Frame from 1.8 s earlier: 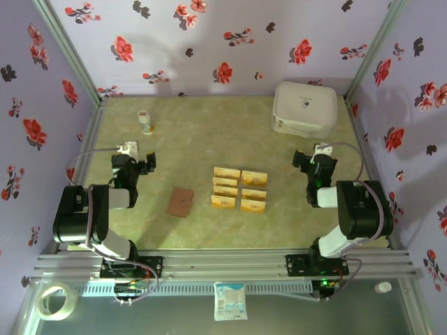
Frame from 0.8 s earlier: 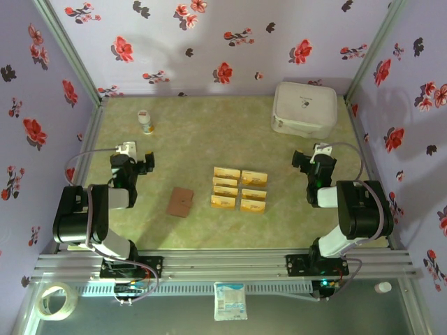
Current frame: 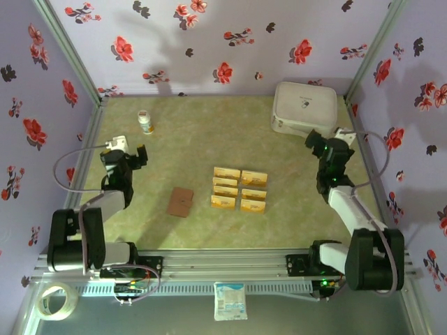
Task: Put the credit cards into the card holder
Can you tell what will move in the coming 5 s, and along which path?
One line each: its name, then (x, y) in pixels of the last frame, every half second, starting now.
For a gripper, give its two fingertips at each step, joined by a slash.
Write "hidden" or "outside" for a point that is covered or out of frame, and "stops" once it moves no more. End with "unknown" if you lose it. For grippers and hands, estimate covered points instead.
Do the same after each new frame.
clear rack of yellow cards: (239, 190) (239, 190) (239, 190) (239, 190) (239, 184) (238, 174) (238, 165) (243, 161) (248, 157) (251, 153) (251, 152)
robot's left gripper: (113, 150)/(138, 146) (113, 137)/(139, 128) (134, 141)/(160, 135) (140, 138)/(165, 132) (140, 135)/(166, 130) (140, 135)/(166, 130) (135, 132)/(161, 127) (126, 132)/(151, 124) (125, 134)/(151, 126) (125, 137)/(151, 129) (123, 153)/(149, 146)
robot's right gripper: (318, 133)/(341, 145) (270, 158)/(289, 163) (239, 213)/(257, 210) (222, 221)/(240, 216) (216, 213)/(235, 208) (215, 191)/(233, 188) (200, 194)/(217, 189) (191, 191)/(208, 186) (199, 168)/(217, 165) (209, 151)/(228, 151) (199, 166)/(216, 167)

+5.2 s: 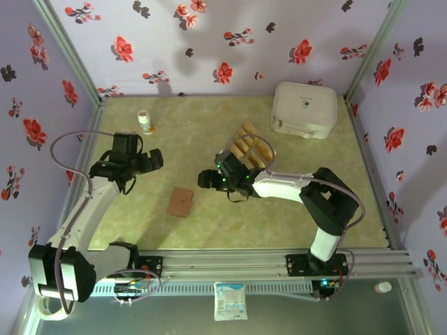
brown leather card holder: (180, 202) (180, 202) (179, 202) (177, 202) (184, 195) (190, 188) (192, 188) stops
robot's left gripper: (130, 164)/(156, 157) (149, 197)/(170, 188) (158, 199)/(176, 187) (162, 198)/(179, 186) (162, 200)/(179, 187) (163, 199)/(180, 187) (168, 187)/(186, 175) (182, 170)/(201, 161) (183, 175)/(202, 166) (184, 174)/(203, 166) (184, 161)/(204, 154)
robot's right gripper: (201, 181)/(216, 183) (188, 199)/(196, 202) (188, 202)/(196, 205) (183, 201)/(189, 203) (183, 203)/(185, 204) (199, 186)/(204, 187) (207, 189)/(215, 192) (201, 192)/(209, 195) (199, 192)/(206, 195) (197, 193)/(197, 194) (199, 194)/(199, 194)

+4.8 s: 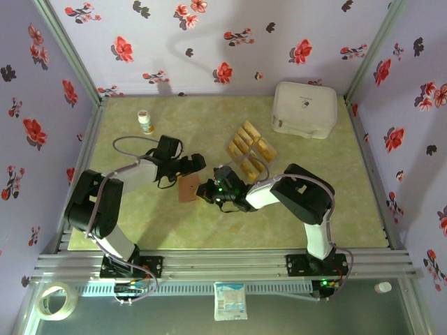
brown leather card holder: (189, 188) (196, 180) (200, 174) (210, 159) (208, 148) (204, 146) (200, 145) (200, 146) (201, 150) (201, 152) (201, 154)
robot's left gripper: (184, 173)/(203, 165) (177, 148)/(199, 142) (163, 137)/(187, 132) (175, 136)/(196, 130) (184, 142)/(194, 130) (189, 137)/(195, 128) (194, 133)/(196, 128) (195, 133)/(196, 132) (196, 137)/(196, 136) stops
robot's right gripper: (197, 193)/(197, 193) (204, 185)/(204, 185) (207, 176)/(207, 176) (218, 162)/(218, 162) (215, 154)/(215, 154) (211, 151)/(211, 151) (208, 152)/(208, 152) (207, 153)/(207, 153) (215, 150)/(225, 155) (205, 155)/(220, 155) (203, 152)/(217, 152)

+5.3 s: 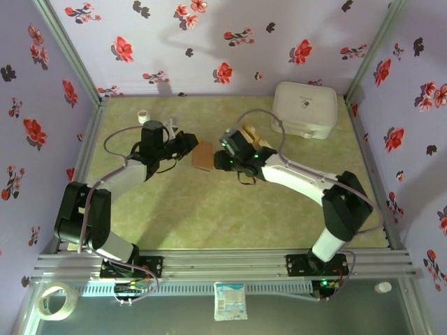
brown leather card holder: (203, 156) (203, 156) (203, 156) (209, 163) (207, 178) (204, 187) (205, 188) (206, 189) stops
robot's left gripper: (199, 141)/(200, 140) (199, 141)/(200, 141) (199, 141)/(199, 141) (197, 151)/(203, 144) (203, 161)/(209, 153) (193, 155)/(203, 148) (181, 151)/(196, 149) (181, 182)/(197, 182) (189, 184)/(196, 184) stops
robot's right gripper: (219, 159)/(230, 159) (217, 156)/(230, 158) (220, 156)/(220, 156) (216, 150)/(216, 150) (208, 164)/(208, 164) (224, 175)/(224, 175) (232, 182)/(232, 182) (235, 190)/(235, 190) (235, 189)/(242, 191) (222, 184)/(229, 185) (210, 191)/(216, 191)

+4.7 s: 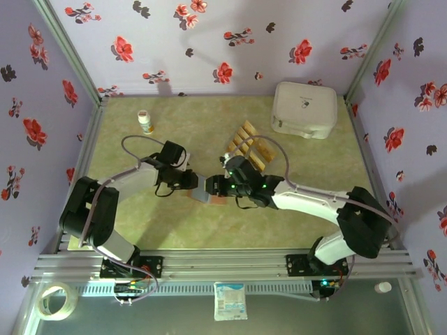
robot's left gripper: (192, 184)/(196, 184) (192, 185)/(196, 184) (192, 180)/(198, 178) (194, 178)/(195, 177) (193, 175)/(194, 174) (196, 173)/(196, 173) (198, 174)/(198, 174) (197, 176)/(197, 176) (194, 176)/(194, 176) (180, 186)/(192, 184) (175, 190)/(187, 189)
robot's right gripper: (208, 185)/(215, 185) (219, 197)/(225, 197) (219, 195)/(224, 195) (220, 195)/(224, 195) (219, 195)/(223, 195) (218, 194)/(221, 194) (221, 194)/(225, 194) (225, 185)/(229, 185) (217, 191)/(221, 191) stops

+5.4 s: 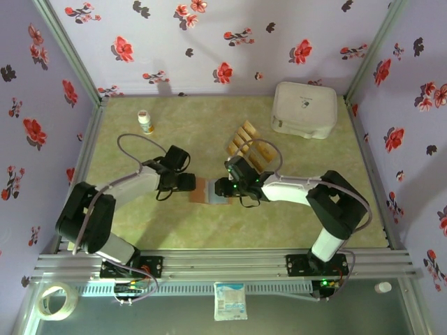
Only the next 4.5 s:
robot's left gripper: (174, 185)/(191, 184) (179, 170)/(202, 166) (197, 175)/(217, 169) (195, 184)/(216, 180) (191, 183)/(213, 181) (183, 173)/(206, 170) (180, 181)/(204, 180) (189, 183)/(213, 184) stops
robot's right gripper: (218, 188)/(225, 188) (223, 183)/(229, 183) (229, 187)/(235, 187) (236, 191)/(241, 192) (236, 189)/(241, 190) (226, 172)/(237, 173) (226, 178)/(231, 178) stops

